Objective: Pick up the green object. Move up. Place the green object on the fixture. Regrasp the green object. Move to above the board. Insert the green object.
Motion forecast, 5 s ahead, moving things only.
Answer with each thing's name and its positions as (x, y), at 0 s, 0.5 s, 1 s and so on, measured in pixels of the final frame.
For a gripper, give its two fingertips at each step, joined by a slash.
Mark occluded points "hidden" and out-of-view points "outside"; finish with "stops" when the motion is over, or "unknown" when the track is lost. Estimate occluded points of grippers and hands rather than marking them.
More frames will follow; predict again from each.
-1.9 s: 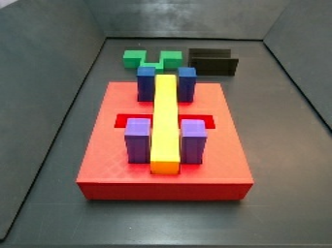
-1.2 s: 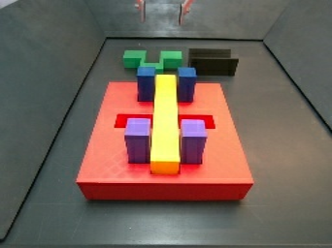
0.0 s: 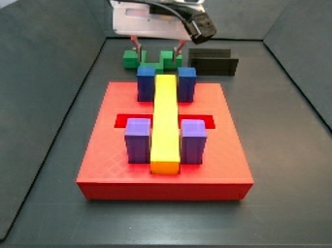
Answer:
green arch-shaped block: (153, 62) (153, 62) (154, 62) (155, 61) (156, 61) (156, 58) (157, 49) (158, 40) (167, 26) (181, 12) (193, 7)
gripper: (172, 63)/(140, 61) (170, 71)/(139, 69) (161, 71)/(147, 70) (162, 71)/(148, 70) (163, 69)/(149, 68) (164, 66)/(150, 66) (161, 55)/(146, 54) (162, 52)/(147, 51) (175, 30)/(159, 28) (190, 10)/(174, 8) outside

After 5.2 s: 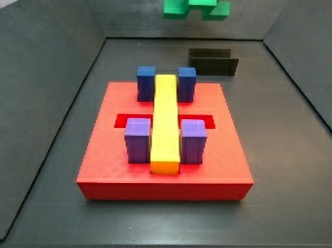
green arch-shaped block: (198, 7) (210, 21) (216, 40) (215, 48) (214, 50) (212, 51) stops
gripper: outside (221, 10)/(205, 10) (227, 32)/(212, 34) (225, 43)/(210, 44) (234, 43)/(200, 46) (232, 24)/(197, 32) (235, 4)/(197, 15) outside/(209, 2) outside outside/(227, 5) outside/(224, 8)

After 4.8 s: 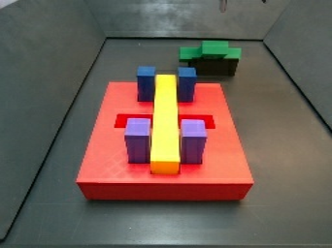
gripper: outside/(224, 8) (269, 0)/(227, 8) (271, 6)/(227, 9) (250, 21)/(210, 21) (242, 28)/(204, 27) (233, 36)/(197, 34) (228, 46)/(194, 43) (229, 51)/(195, 48) (230, 52)/(198, 49) (229, 52)/(197, 48) (227, 51)/(196, 48)

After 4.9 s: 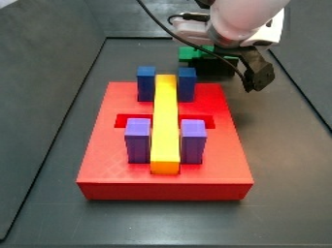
green arch-shaped block: (211, 51) (210, 51) (209, 51) (209, 51) (210, 49) (215, 34) hidden hidden hidden hidden hidden
gripper: (228, 51)/(196, 47) (225, 53)/(193, 49) (216, 53)/(201, 52) (216, 52)/(202, 51) (217, 53)/(203, 51) (224, 32)/(209, 30) outside outside outside outside outside

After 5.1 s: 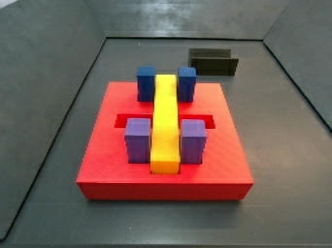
green arch-shaped block: hidden (165, 6) (173, 36) (168, 58) (165, 79) (163, 82) (162, 85) (165, 87) (166, 89) (163, 93) (162, 96)
gripper: outside outside (187, 24)/(157, 25) (182, 50)/(154, 52) (177, 70)/(150, 72) (175, 73)/(149, 75) (173, 77)/(147, 79) (176, 80)/(150, 82) (178, 81)/(152, 82) (174, 87)/(149, 88) (173, 90)/(148, 91)

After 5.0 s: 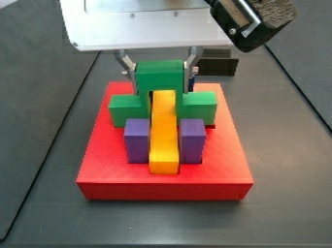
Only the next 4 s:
green arch-shaped block: (162, 96) (165, 94) (166, 93) (165, 94) (164, 100) (165, 108) (166, 115) stops
gripper: (173, 90)/(148, 91) (176, 88)/(151, 89) (178, 87)/(152, 88) (177, 88)/(152, 89) (174, 96)/(150, 97) (177, 103)/(153, 104) (177, 113)/(155, 114) stops

